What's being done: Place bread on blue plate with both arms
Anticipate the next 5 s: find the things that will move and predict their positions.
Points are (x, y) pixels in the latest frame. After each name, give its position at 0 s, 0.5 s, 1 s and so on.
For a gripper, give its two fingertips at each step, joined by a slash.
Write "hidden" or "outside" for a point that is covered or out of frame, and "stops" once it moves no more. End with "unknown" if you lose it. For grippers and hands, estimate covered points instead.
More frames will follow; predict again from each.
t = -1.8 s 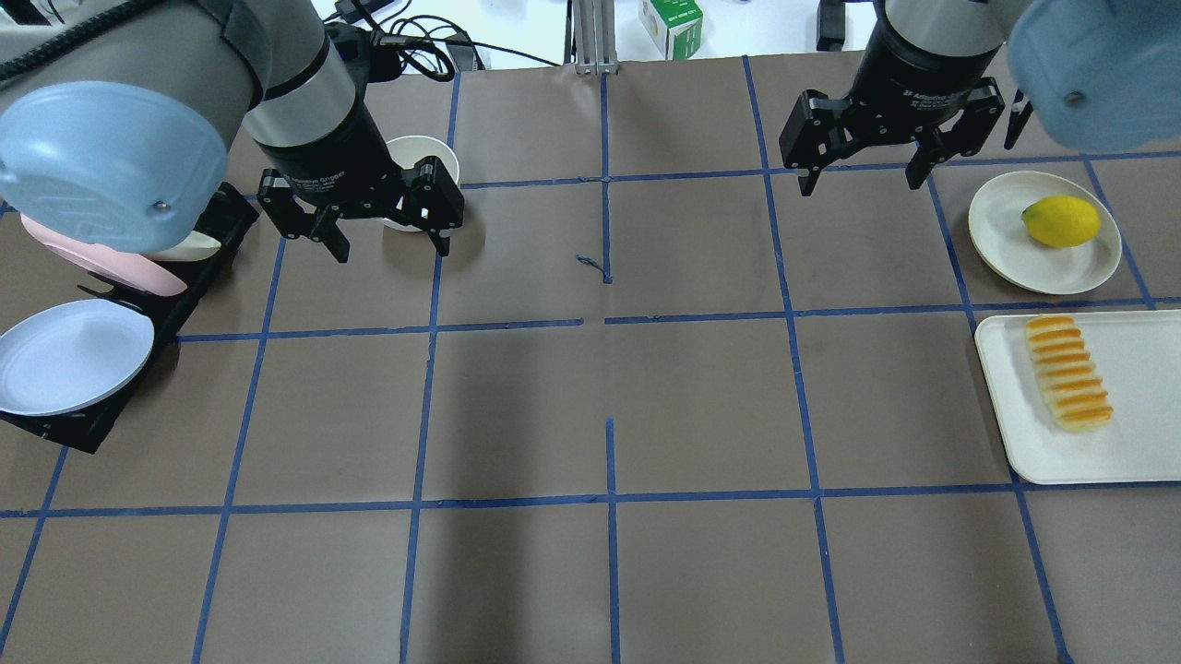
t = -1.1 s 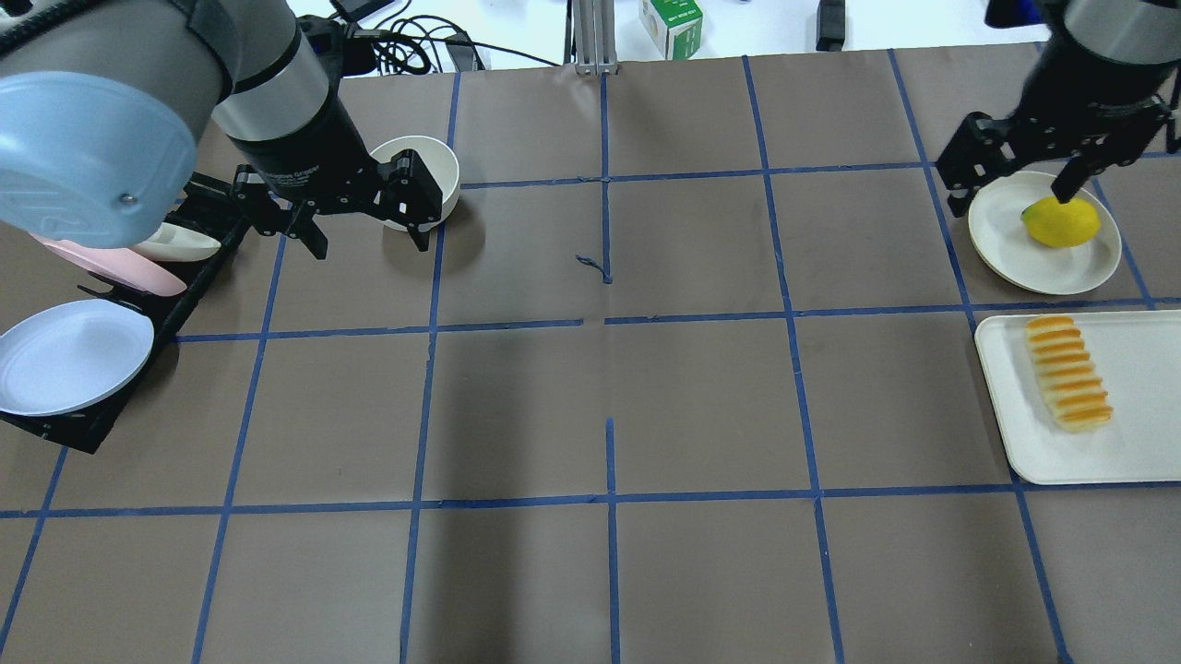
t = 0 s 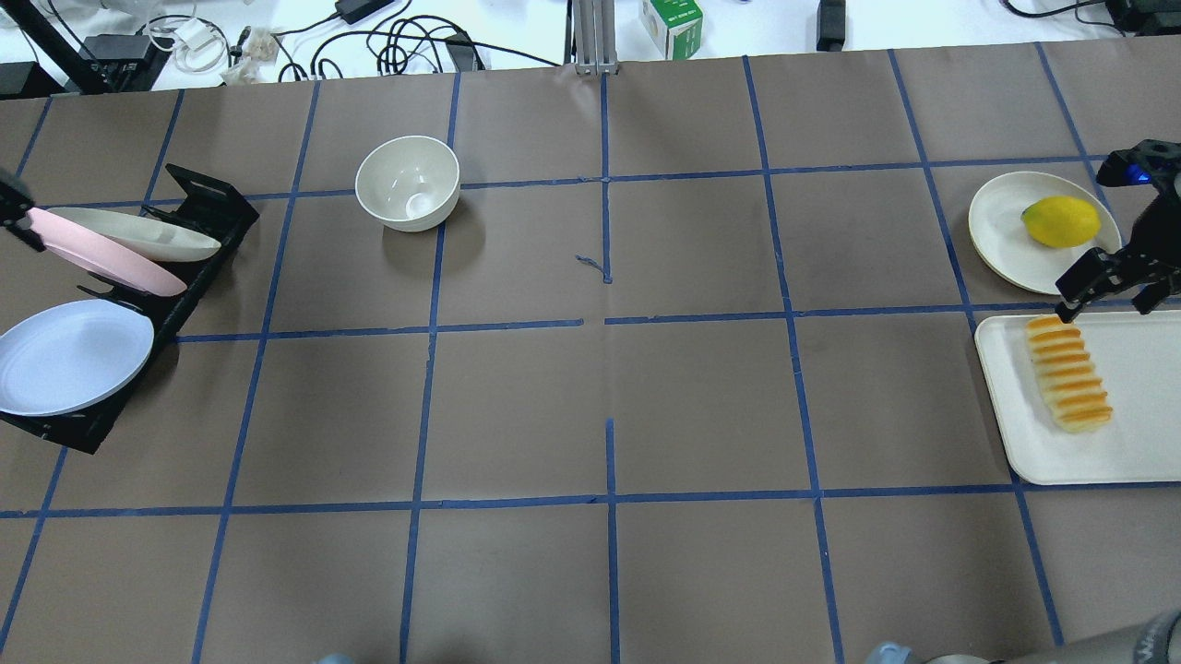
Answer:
striped bread loaf: (1068, 373) (1068, 373) (1068, 373) (1068, 373) (1083, 372) (1093, 354) (1100, 314) (1100, 259) (1100, 203) (1074, 186) (1024, 169)
blue plate: (70, 356) (70, 356) (70, 356) (70, 356) (70, 356) (70, 356) (62, 356) (54, 364) (45, 372) (16, 371) (29, 345)
robot's left gripper: outside/(43, 251) outside outside outside outside/(12, 371) outside/(14, 385) outside outside outside outside outside
robot's right gripper: (1063, 317)/(1135, 310) (1047, 341)/(1113, 330) (1031, 360)/(1096, 355) (1029, 373)/(1095, 370) (1053, 380)/(1093, 376) (1080, 360)/(1089, 358) (1095, 328)/(1103, 326) (1096, 272)/(1105, 271) (1085, 209)/(1094, 208) (1066, 193)/(1075, 192) (997, 167)/(1006, 167)

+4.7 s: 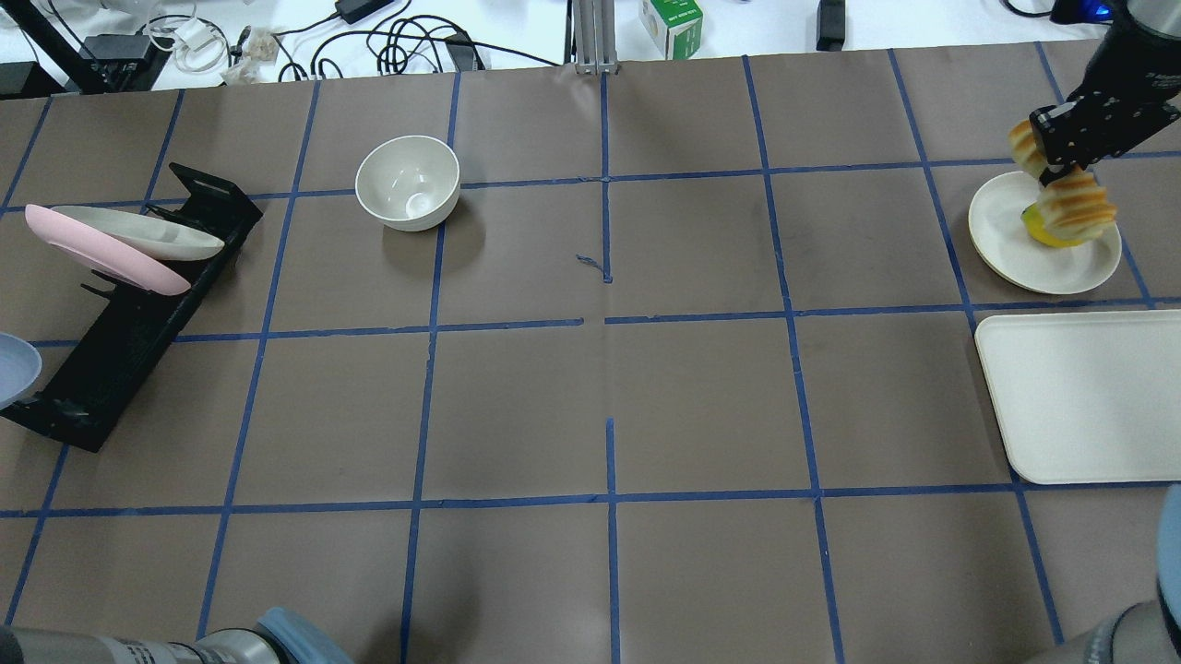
striped bread loaf: (1063, 179) (995, 161) (929, 151) (854, 167) (775, 205) (710, 261) (675, 304) (652, 318) (631, 329) (623, 336) (635, 336)
blue plate: (4, 371) (48, 325) (155, 282) (382, 285) (543, 315) (607, 325) (597, 331) stops
robot's left gripper: outside outside (50, 330)/(50, 330) (311, 291)/(311, 291) (480, 330)/(480, 330) (540, 335)/(540, 335) (528, 342)/(540, 339) (497, 301)/(548, 285) (441, 267)/(508, 244) (327, 242)/(416, 227) (272, 225)/(372, 214)
robot's right gripper: (1047, 187)/(1057, 186) (959, 158)/(968, 158) (926, 156)/(935, 156) (844, 167)/(854, 168) (765, 211)/(774, 212) (708, 261)/(716, 262) (671, 304)/(679, 305) (644, 311)/(651, 312) (608, 328)/(616, 330) (587, 320)/(634, 333) (582, 294)/(645, 313)

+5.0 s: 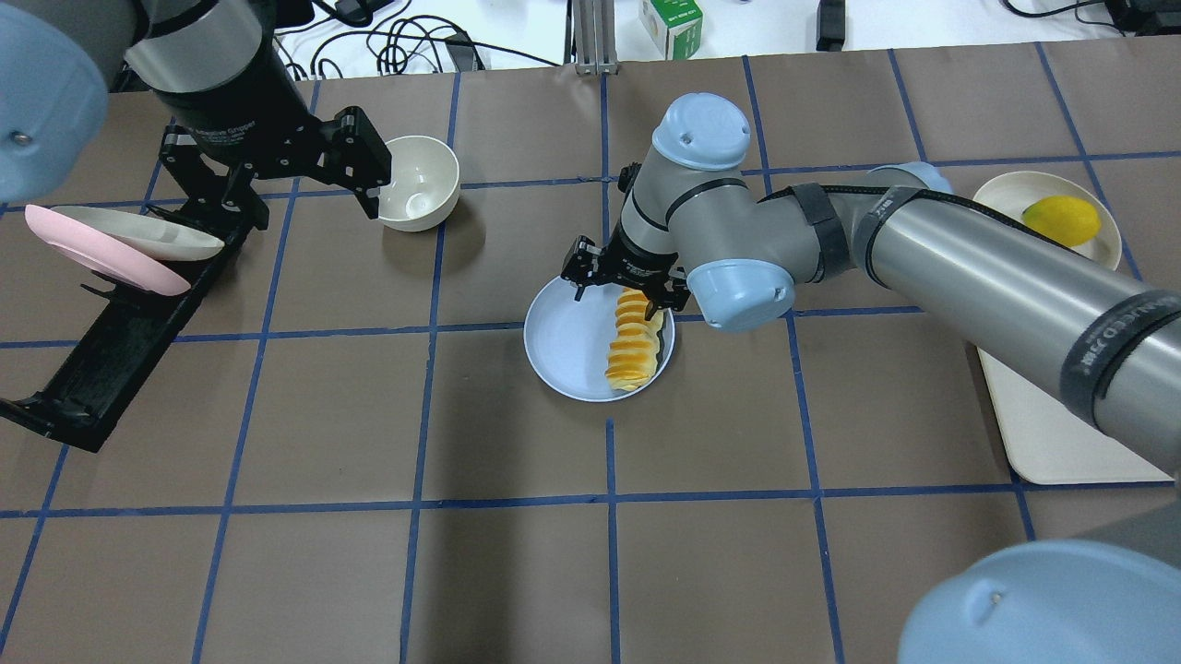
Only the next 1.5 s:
robot's left gripper: (272, 225)/(372, 214) (282, 219)/(382, 206) (311, 199)/(407, 182) (292, 191)/(388, 179)
robot's right gripper: (581, 295)/(645, 314) (671, 233)/(744, 244) (799, 164)/(894, 171) (799, 187)/(899, 191)

